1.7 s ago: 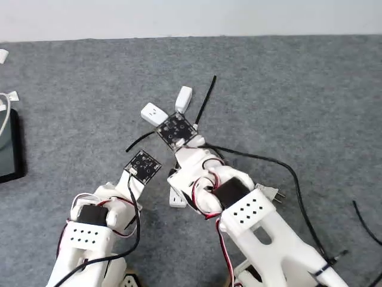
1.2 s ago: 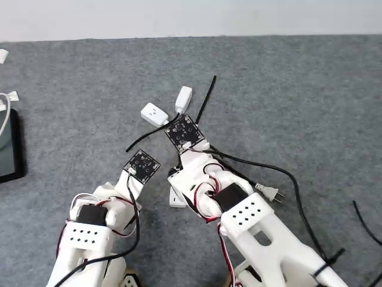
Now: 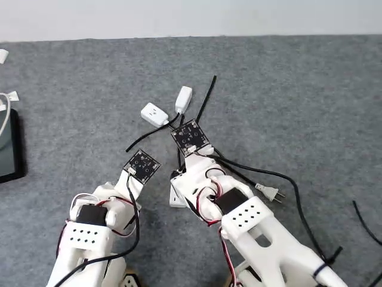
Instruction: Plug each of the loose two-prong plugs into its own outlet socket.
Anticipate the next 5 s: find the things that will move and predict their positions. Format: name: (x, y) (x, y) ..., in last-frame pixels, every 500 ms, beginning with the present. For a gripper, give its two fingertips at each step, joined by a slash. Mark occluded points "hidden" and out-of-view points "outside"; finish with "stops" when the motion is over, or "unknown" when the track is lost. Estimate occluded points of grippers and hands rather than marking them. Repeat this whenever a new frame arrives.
white two-prong plug with black cord: hidden hidden hidden hidden (187, 175) hidden (183, 159) hidden hidden hidden hidden
left gripper: (124, 204)/(133, 209) (124, 204)/(133, 209) (124, 204)/(133, 209) (124, 204)/(132, 209) (124, 204)/(132, 209) (123, 204)/(132, 209) (119, 204)/(128, 208) (119, 204)/(128, 208) (119, 204)/(128, 208) (119, 204)/(128, 208) (111, 191)/(126, 195)
right gripper: (176, 184)/(187, 179) (176, 185)/(186, 179) (176, 187)/(186, 181) (176, 193)/(187, 186) (175, 197)/(185, 190) (172, 194)/(184, 189) (170, 191)/(182, 186) (242, 177)/(255, 177) (338, 195)/(348, 202) (369, 223)/(378, 233) (347, 219)/(360, 227)

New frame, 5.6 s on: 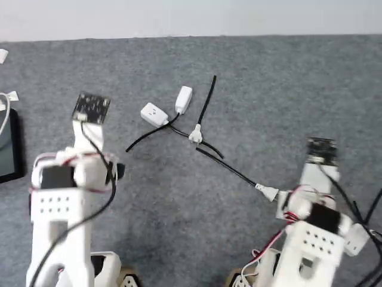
white outlet socket with black cord: (172, 127) (172, 127) (172, 127) (167, 134) (160, 139) (153, 134) (142, 161) (136, 201) (134, 208) stops
white outlet socket with black cord: (170, 119) (170, 119) (170, 119) (170, 121) (173, 124) (179, 131) stops
left gripper: (95, 167)/(124, 171) (125, 130)/(150, 123) (140, 122)/(161, 109) (143, 122)/(163, 112) (143, 119)/(162, 113) (139, 109)/(157, 105) (128, 133)/(148, 131) (125, 172)/(146, 172) (124, 178)/(152, 180) (127, 180)/(154, 184) (127, 183)/(148, 186)
right gripper: (303, 200)/(324, 204) (288, 199)/(302, 199) (286, 199)/(298, 198) (285, 199)/(297, 198) (284, 199)/(297, 199) (283, 199)/(296, 199) (280, 200)/(293, 199) stops

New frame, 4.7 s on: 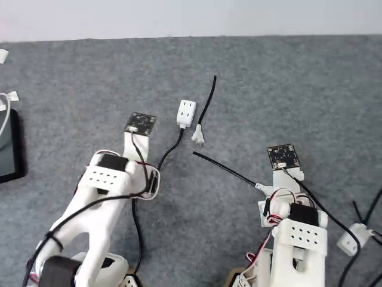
white outlet socket with black cord: (134, 208) (134, 208) (134, 209) (135, 209) (136, 206) (138, 204) (137, 203) (132, 200) (132, 199) (133, 199) (139, 204)
left gripper: (129, 183)/(150, 188) (125, 182)/(146, 185) (127, 186)/(148, 190) (130, 187)/(151, 192) (133, 185)/(153, 191) (137, 183)/(155, 190) (137, 182)/(164, 189) (128, 184)/(151, 190) (129, 183)/(159, 189) (132, 180)/(158, 187) (138, 183)/(159, 189)

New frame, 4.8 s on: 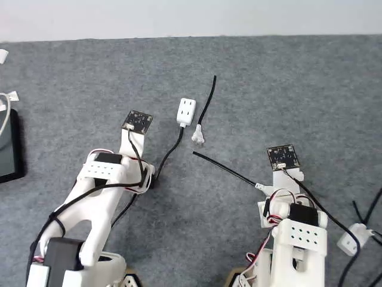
white outlet socket with black cord: (133, 199) (147, 212) (147, 212) (146, 211) (141, 210) (136, 208) (137, 207) (135, 207) (130, 208) (126, 208) (125, 208)
left gripper: (133, 179)/(154, 185) (145, 190)/(165, 196) (143, 188)/(165, 191) (141, 186)/(164, 186) (135, 186)/(158, 184) (127, 188)/(154, 188) (124, 190)/(156, 194) (115, 191)/(146, 194) (113, 191)/(141, 190) (110, 189)/(136, 187) (106, 189)/(131, 187)
right gripper: (280, 200)/(292, 199) (280, 200)/(292, 199) (280, 200)/(292, 199) (280, 200)/(292, 199) (280, 200)/(292, 199) (280, 200)/(292, 199) (280, 200)/(292, 199) (280, 200)/(293, 199) (281, 199)/(294, 199) (276, 192)/(289, 191) (258, 168)/(273, 168)

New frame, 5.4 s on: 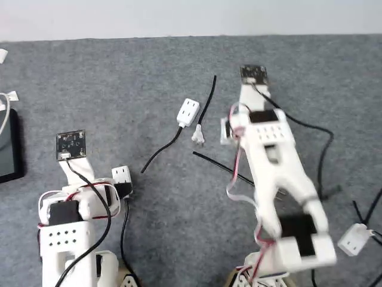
white two-prong plug with black cord: (203, 117) (203, 117) (202, 117) (201, 117) (202, 118) (204, 117) (205, 117) (206, 119) (213, 103) hidden (151, 136)
left gripper: (100, 197)/(131, 188) (100, 197)/(130, 188) (100, 197)/(129, 188) (100, 197)/(129, 189) (101, 198)/(130, 190) (101, 198)/(130, 190) (101, 198)/(130, 190) (101, 198)/(130, 190) (100, 197)/(127, 194) (100, 200)/(121, 201) (103, 202)/(118, 206)
right gripper: (236, 133)/(255, 133) (210, 126)/(229, 125) (194, 123)/(211, 121) (192, 124)/(207, 122) (195, 125)/(207, 123) (195, 122)/(212, 120) (199, 123)/(208, 121) (200, 125)/(208, 124) (207, 109)/(215, 109) (196, 121)/(204, 119) (161, 166)/(168, 161)

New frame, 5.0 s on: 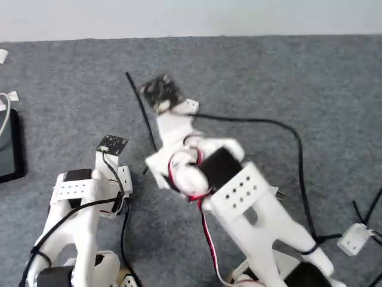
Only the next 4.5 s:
white two-prong plug with black cord: (151, 136) (144, 146) (137, 156) (139, 161) hidden hidden (182, 180) stops
left gripper: (103, 202)/(118, 206) (106, 203)/(121, 209) (109, 204)/(124, 212) (110, 205)/(125, 214) (104, 206)/(119, 211) (95, 206)/(109, 207) stops
right gripper: (161, 166)/(168, 161) (153, 174)/(161, 169) (146, 182)/(153, 177) (143, 184)/(151, 179) (151, 183)/(158, 178) (163, 180)/(171, 176) (178, 187)/(186, 183) (175, 186)/(187, 181) (172, 191)/(189, 185) (171, 195)/(186, 189)

